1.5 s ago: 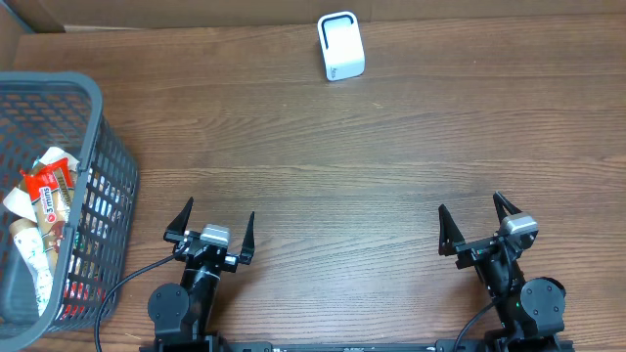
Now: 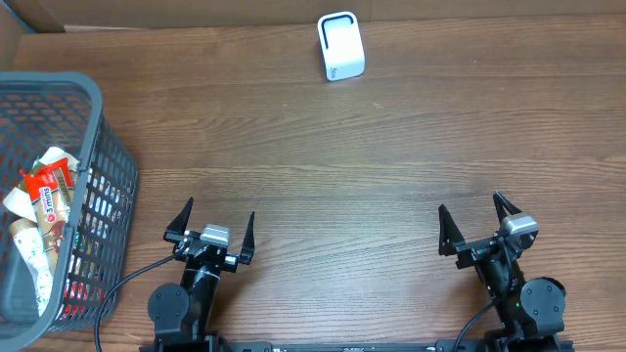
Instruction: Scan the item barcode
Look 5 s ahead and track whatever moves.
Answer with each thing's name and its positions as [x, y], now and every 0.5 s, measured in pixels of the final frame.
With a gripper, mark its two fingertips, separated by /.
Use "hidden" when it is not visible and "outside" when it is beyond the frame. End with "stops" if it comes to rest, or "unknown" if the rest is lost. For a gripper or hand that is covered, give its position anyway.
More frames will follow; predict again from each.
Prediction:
robot's left gripper: [197, 200]/[249, 214] [197, 200]/[249, 214] [197, 200]/[249, 214] [197, 200]/[249, 214] [202, 200]/[253, 216] [217, 205]/[265, 224] [202, 196]/[257, 217] [159, 127]/[228, 149] [97, 149]/[168, 131] [24, 183]/[89, 139] outside/[53, 154]
robot's right gripper: [442, 207]/[492, 195] [442, 207]/[492, 195] [442, 207]/[492, 195] [445, 205]/[496, 195] [438, 209]/[488, 195] [430, 212]/[477, 195] [424, 193]/[469, 178] [416, 193]/[459, 181] [411, 202]/[452, 194] [408, 201]/[448, 193] [431, 192]/[477, 183]

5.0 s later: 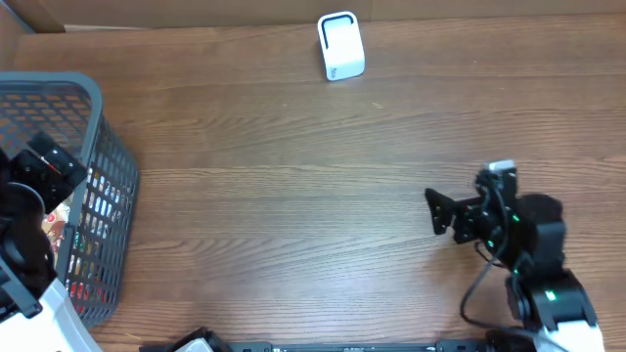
orange spaghetti packet: [61, 235] [61, 235] [61, 235] [61, 235] [61, 235] [61, 235] [61, 235] [47, 210] [29, 179] [15, 141] [137, 105]
robot's left gripper: outside/[53, 154] outside/[35, 155] outside/[28, 151] [12, 219]/[57, 180] [12, 240]/[55, 201] [43, 244]/[78, 213] [55, 248]/[83, 223] [66, 235]/[69, 233] [42, 198]/[45, 195] outside [142, 73]/[146, 73]
robot's right gripper: [431, 192]/[477, 183] [451, 200]/[502, 194] [452, 200]/[502, 194] [447, 201]/[497, 194] stops

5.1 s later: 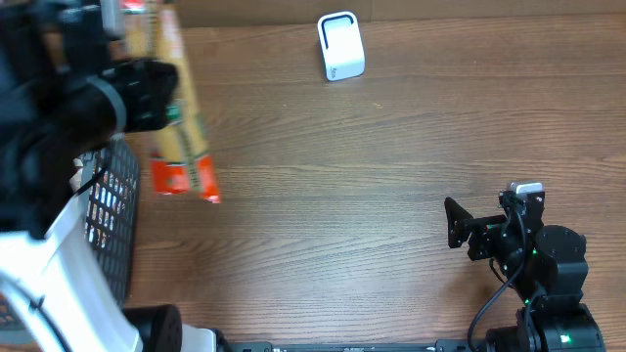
orange spaghetti packet: [168, 100] [314, 104] [369, 145] [379, 154] stops
robot's left gripper: [178, 75]/[182, 75] [321, 102]/[324, 102] [372, 144]/[385, 141] [333, 119]/[376, 109] [91, 122]/[145, 87] [4, 218]/[35, 162] [55, 235]/[78, 188] [73, 240]/[94, 197] [76, 227]/[96, 187] [88, 210]/[99, 190] [98, 198]/[102, 190]

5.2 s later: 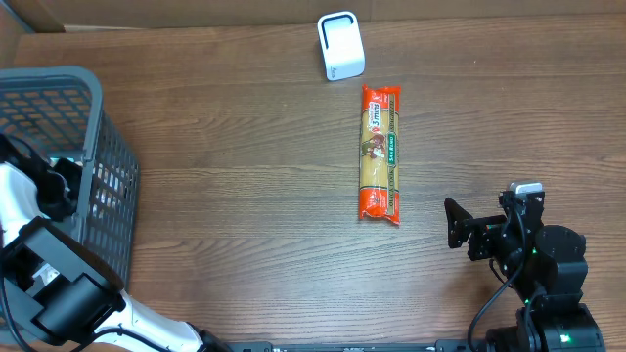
white and brown pouch: [55, 184] [55, 163] [67, 192] [67, 192] [67, 192] [67, 192] [67, 192] [67, 191] [62, 181] [40, 148] [65, 108]
robot's left gripper: [90, 191]/[95, 184] outside outside/[16, 128] [37, 182]/[64, 154] [68, 198]/[100, 169] [66, 206]/[105, 179] [75, 215]/[111, 191] [86, 209]/[91, 206] [77, 190]/[78, 190] [36, 143]/[36, 142] [19, 102]/[19, 102]

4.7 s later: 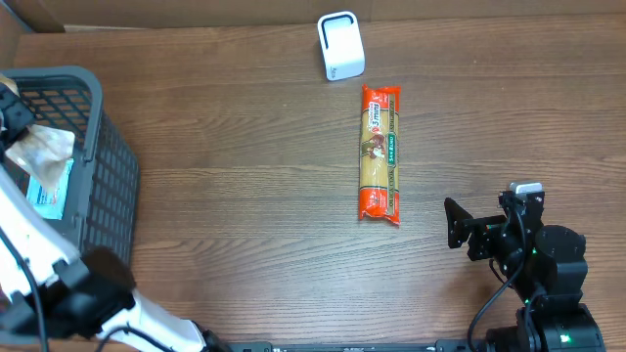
white and brown pouch: [31, 137] [88, 88] [266, 110] [327, 153] stops
white tube with gold cap: hidden [45, 261] [45, 261] [45, 261] [45, 261] [45, 261] [45, 261] hidden hidden [42, 232] [10, 181]
robot's left gripper: [20, 129]/[20, 128] [99, 97]/[99, 97] [273, 119]/[273, 119] [315, 158]/[344, 155] [238, 85]/[295, 74] outside/[26, 143] [14, 246]/[48, 198] [30, 269]/[70, 231] [51, 276]/[68, 257] [67, 240]/[68, 240] outside

